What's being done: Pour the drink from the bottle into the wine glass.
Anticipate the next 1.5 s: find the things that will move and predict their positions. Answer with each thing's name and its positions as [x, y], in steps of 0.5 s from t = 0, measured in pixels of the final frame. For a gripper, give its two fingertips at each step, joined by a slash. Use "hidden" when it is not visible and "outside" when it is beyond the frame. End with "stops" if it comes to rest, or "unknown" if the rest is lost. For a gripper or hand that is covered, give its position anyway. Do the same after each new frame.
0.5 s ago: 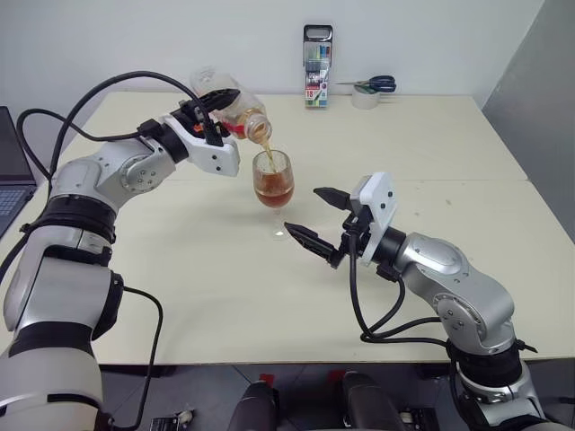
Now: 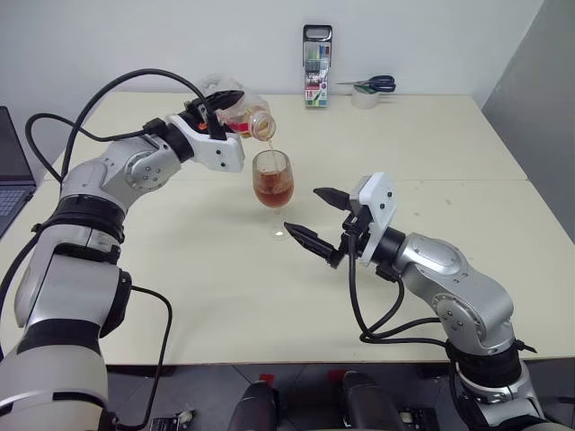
clear plastic bottle with red label: [235, 106] [229, 119] [190, 144] [167, 181]
left gripper: [244, 92]/[228, 124] [216, 110]/[240, 130] [172, 143]/[208, 148] [153, 188]/[189, 189]
right gripper: [314, 190]/[284, 224] [305, 183]/[276, 221] [294, 192]/[270, 235] [282, 202]/[261, 244]

